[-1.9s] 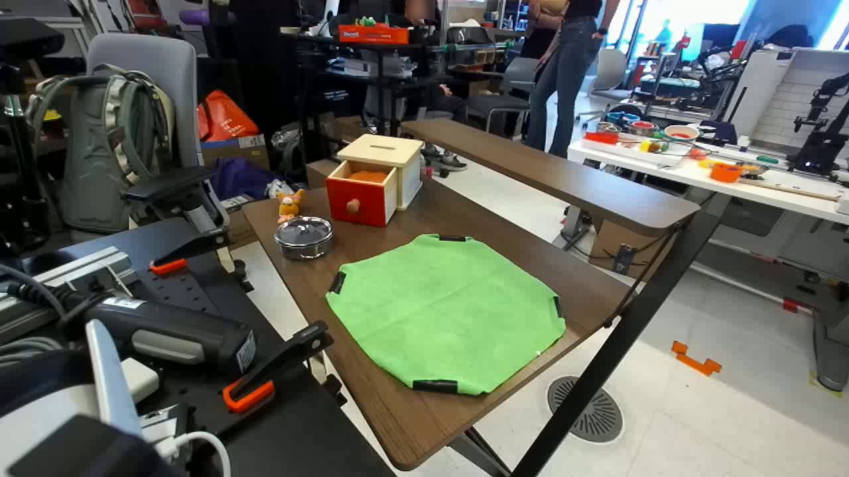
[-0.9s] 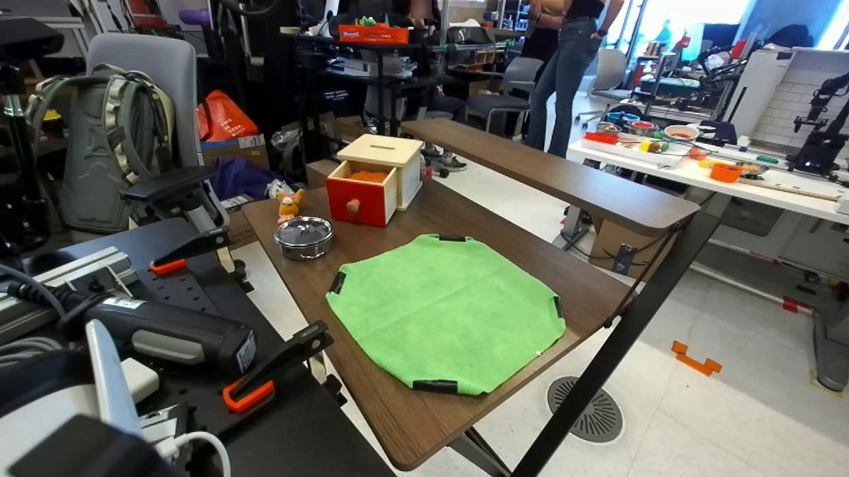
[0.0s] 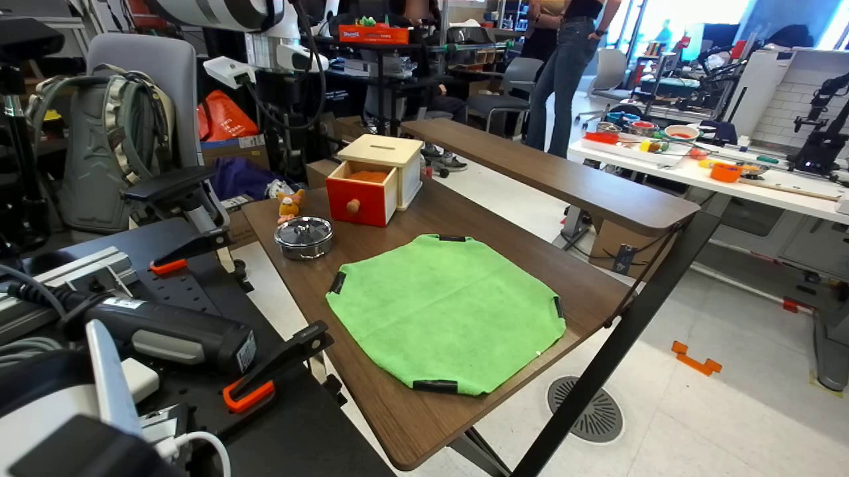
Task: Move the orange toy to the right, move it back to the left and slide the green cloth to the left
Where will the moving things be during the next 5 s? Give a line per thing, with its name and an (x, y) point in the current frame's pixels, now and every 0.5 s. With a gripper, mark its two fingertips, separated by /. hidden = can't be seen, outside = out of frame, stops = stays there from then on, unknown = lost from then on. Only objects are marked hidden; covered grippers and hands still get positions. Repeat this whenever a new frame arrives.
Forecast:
orange plush toy: (289, 207) (292, 207) (295, 208) (298, 207) (301, 205) (290, 197) (289, 162) (313, 115) (369, 97) (406, 126) (424, 168)
gripper: (295, 164)/(277, 152) (294, 192)/(277, 181) (299, 202)/(287, 195) (296, 200)/(293, 199) (299, 196)/(297, 196) (287, 189)/(286, 189) (280, 155)/(278, 154) (308, 104)/(307, 103) (365, 87)/(364, 85) (402, 118)/(401, 116) (424, 160)/(423, 158)

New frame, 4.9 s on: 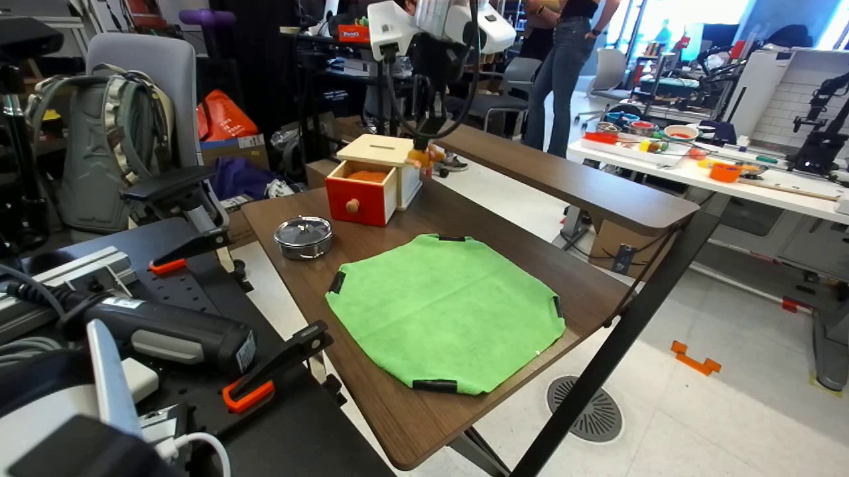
orange plush toy: (424, 158) (424, 194) (423, 216) stops
gripper: (421, 148)/(420, 146) (421, 186)/(421, 183) (420, 207)/(420, 205) (418, 219)/(418, 209) (416, 196)/(417, 171) (407, 183)/(408, 155) (420, 189)/(421, 161) (422, 204)/(420, 179) (423, 216)/(420, 196) (423, 215)/(422, 209) (423, 208)/(423, 208)

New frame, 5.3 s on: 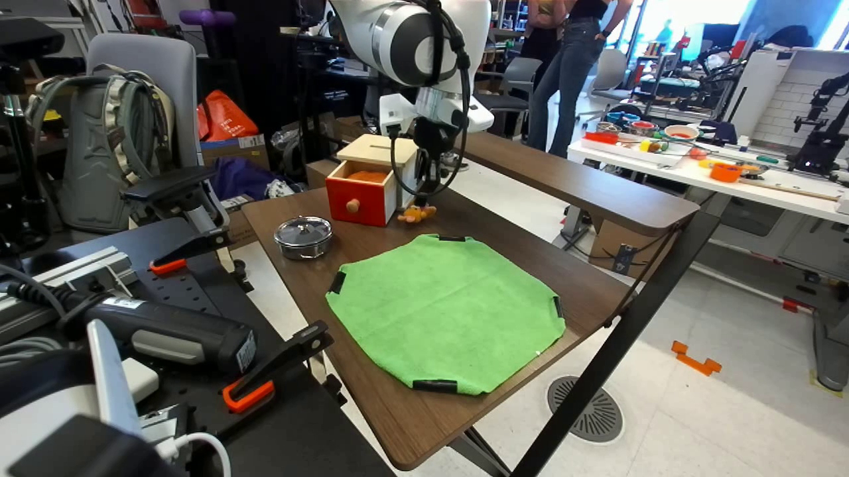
orange plush toy: (417, 213) (400, 191) (354, 170) (322, 162) (297, 166) (300, 181) (299, 199) (297, 207) stops
gripper: (420, 205)/(420, 204) (407, 181)/(407, 180) (356, 160)/(356, 160) (324, 147)/(324, 146) (298, 155)/(297, 155) (299, 171)/(299, 171) (300, 189)/(298, 188) (309, 187)/(293, 183) (305, 174)/(282, 170) (285, 138)/(262, 136) (325, 91)/(305, 89)

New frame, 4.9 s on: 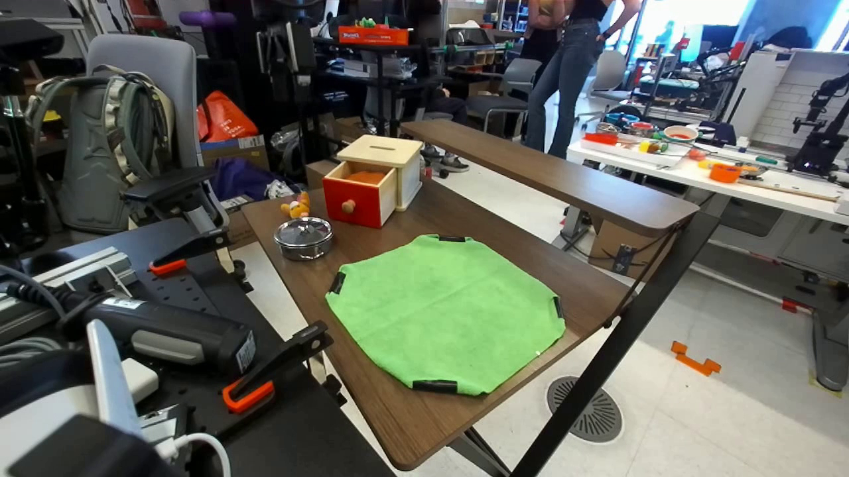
gripper: (307, 99)/(287, 98) (387, 104)/(367, 93) (429, 181)/(412, 157) (443, 246)/(433, 212) (449, 278)/(444, 238) (438, 310)/(439, 266) (440, 320)/(445, 275) (429, 322)/(438, 281) (425, 315)/(438, 280) (429, 321)/(444, 287) (436, 315)/(450, 282)

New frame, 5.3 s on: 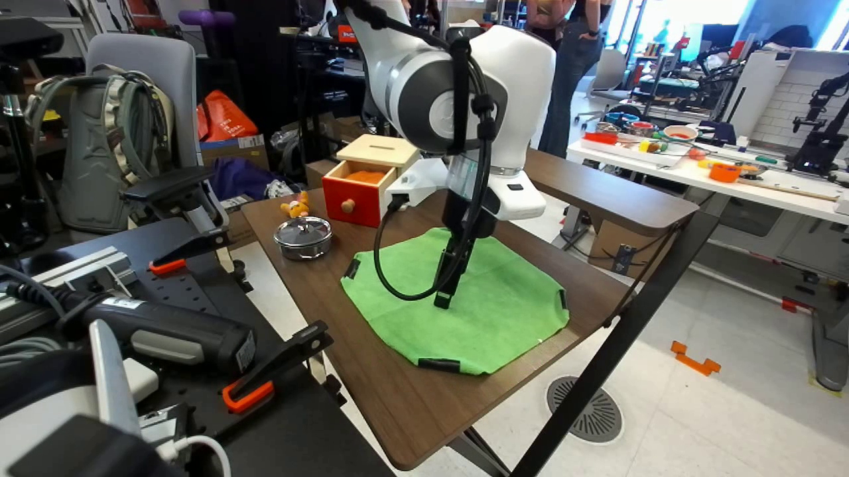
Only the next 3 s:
green cloth: (455, 299) (455, 277) (449, 263) (445, 251) (443, 243) stops
gripper: (441, 304)/(453, 273) (447, 283)/(452, 255) (444, 259)/(443, 237) (443, 251)/(440, 231) (441, 241)/(436, 223) (435, 237)/(430, 219) (430, 218)/(427, 197)

